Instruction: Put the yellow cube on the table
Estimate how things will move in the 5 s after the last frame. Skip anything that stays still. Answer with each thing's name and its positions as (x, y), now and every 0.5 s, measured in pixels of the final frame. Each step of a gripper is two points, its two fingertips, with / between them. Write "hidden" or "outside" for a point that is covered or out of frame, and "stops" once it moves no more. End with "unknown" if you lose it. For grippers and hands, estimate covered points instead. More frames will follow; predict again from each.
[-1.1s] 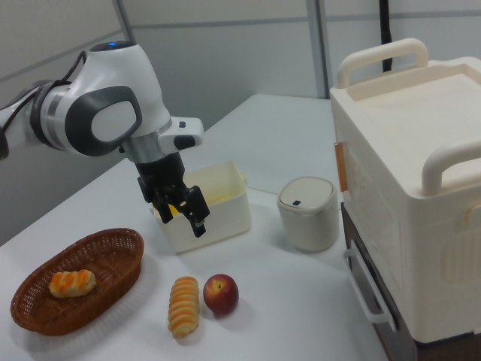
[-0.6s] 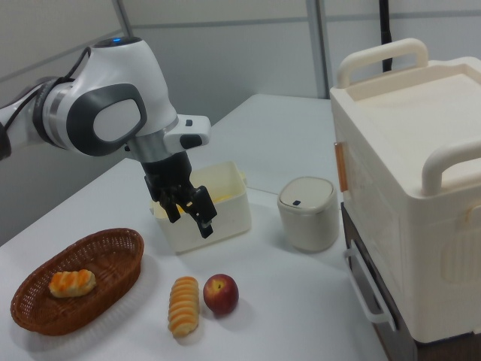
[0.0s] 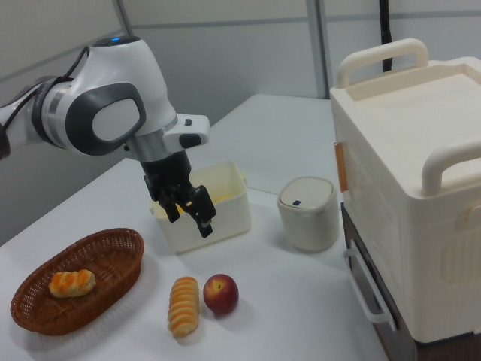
gripper: (206, 233)/(177, 220) (207, 234)/(177, 222) (223, 240)/(190, 227) (302, 299)/(254, 281) outside outside outside outside outside outside (333, 350)/(299, 341)

